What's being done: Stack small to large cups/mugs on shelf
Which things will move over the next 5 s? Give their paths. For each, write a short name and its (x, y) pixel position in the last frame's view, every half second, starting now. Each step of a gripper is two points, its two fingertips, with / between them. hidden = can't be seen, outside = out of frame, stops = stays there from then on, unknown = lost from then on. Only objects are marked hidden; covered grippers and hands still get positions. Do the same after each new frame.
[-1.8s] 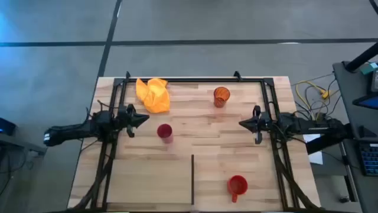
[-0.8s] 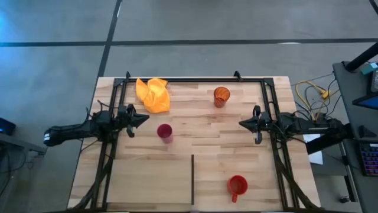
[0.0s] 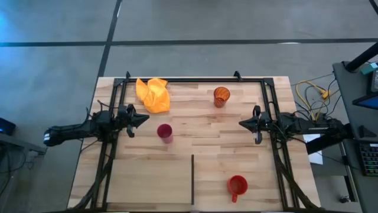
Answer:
robot's left gripper: (149, 117)/(149, 117) (149, 117)/(149, 117) (149, 117)/(149, 117) (149, 117)/(149, 117) (149, 117)/(149, 117) (142, 111)/(142, 111) (152, 99)/(152, 99) (168, 94)/(168, 94) (157, 104)/(157, 104) (168, 111)/(168, 111) (172, 115)/(172, 115)
robot's right gripper: (239, 123)/(239, 123) (239, 123)/(239, 123) (239, 123)/(239, 123) (239, 122)/(239, 122) (239, 122)/(239, 122) (241, 118)/(241, 118) (255, 91)/(255, 91) (245, 89)/(245, 89) (229, 97)/(229, 97) (223, 101)/(223, 101) (229, 98)/(229, 98)

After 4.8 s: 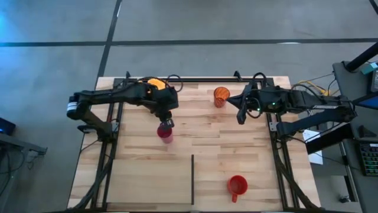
robot's left gripper: (171, 116)/(171, 116) (172, 115)/(172, 115) (166, 121)/(168, 124) (167, 131)/(169, 134) (170, 134)/(172, 137) (171, 137)/(171, 137) (178, 158)/(178, 158) (169, 180)/(169, 180) (172, 185)/(172, 185) (174, 185)/(175, 189) (181, 171)/(182, 174)
robot's right gripper: (227, 99)/(227, 99) (232, 96)/(232, 96) (234, 97)/(234, 97) (234, 98)/(234, 98) (234, 98)/(234, 98) (234, 98)/(234, 98) (234, 98)/(234, 98) (228, 101)/(228, 101) (225, 105)/(225, 105) (225, 106)/(225, 106) (224, 112)/(224, 112)

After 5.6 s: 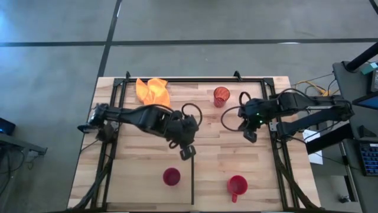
orange translucent cup: (221, 97) (221, 97) (221, 97) (221, 97) (221, 97) (221, 97) (221, 97) (221, 97) (220, 97) (210, 99) (191, 105)
robot's left gripper: (193, 137)/(194, 139) (194, 125)/(195, 127) (191, 100)/(192, 102) (182, 94)/(183, 97) (179, 93)/(180, 96) (179, 94)/(180, 96) (179, 94)/(180, 96) (179, 93)/(180, 96) (180, 93)/(180, 96) (179, 94)/(180, 96) (165, 100)/(166, 102)
robot's right gripper: (238, 130)/(238, 129) (233, 131)/(234, 127) (229, 115)/(230, 113) (218, 100)/(220, 98) (213, 99)/(214, 97) (217, 99)/(218, 97) (215, 98)/(217, 96) (216, 99)/(217, 97) (216, 101)/(218, 99) (207, 102)/(207, 102) (192, 107)/(192, 107)

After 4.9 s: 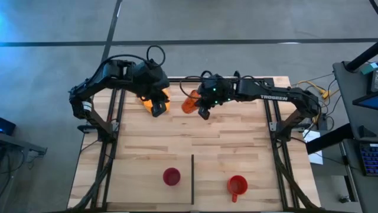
orange translucent cup: (191, 102) (187, 118) (189, 130) (189, 135) (186, 138) (180, 139) (179, 140) (179, 140) hidden hidden hidden
robot's left gripper: (168, 98)/(169, 100) (166, 105)/(167, 107) (165, 113)/(166, 116) (165, 115)/(166, 117) (166, 114)/(166, 117) (166, 115)/(167, 117) (174, 137)/(175, 139) (180, 143)/(181, 145) (183, 143)/(184, 145) (183, 144)/(184, 146) (170, 142)/(170, 142)
robot's right gripper: (194, 104)/(194, 104) (189, 121)/(189, 121) (190, 134)/(190, 134) (188, 137)/(189, 137) (184, 139)/(184, 136) (179, 138)/(179, 135) (210, 120)/(212, 118) (228, 109)/(229, 106) (236, 101)/(238, 99) stops

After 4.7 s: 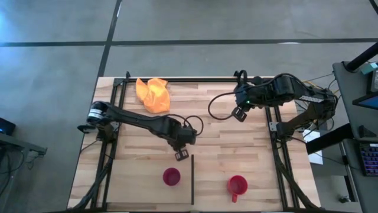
robot's left gripper: (182, 144)/(182, 144) (165, 150)/(165, 150) (153, 176)/(153, 176) (152, 177)/(152, 177) (155, 181)/(155, 181) (154, 179)/(157, 181) (155, 182)/(158, 184) (153, 184)/(156, 187) (157, 181)/(159, 183) (156, 173)/(158, 175) (153, 171)/(156, 173)
robot's right gripper: (236, 101)/(238, 98) (236, 98)/(238, 95) (237, 95)/(239, 93) (237, 95)/(239, 93) (237, 95)/(239, 93) (237, 96)/(238, 94) (241, 128)/(242, 125) (256, 155)/(258, 152) (249, 172)/(250, 170) (243, 176)/(244, 173) (240, 178)/(241, 176)

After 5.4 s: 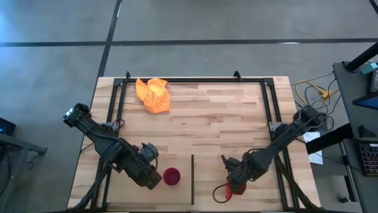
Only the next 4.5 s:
red mug: (236, 187) (223, 168) (205, 156) (184, 145) (172, 139) stops
robot's left gripper: (153, 170)/(155, 173) (153, 170)/(155, 172) (154, 170)/(156, 172) (156, 164)/(158, 167) (152, 160)/(154, 163) stops
robot's right gripper: (238, 180)/(239, 177) (229, 166)/(229, 166) (201, 123)/(201, 123) (180, 125)/(180, 125) (172, 131)/(172, 131) (174, 133)/(174, 133) (173, 134)/(173, 134) stops

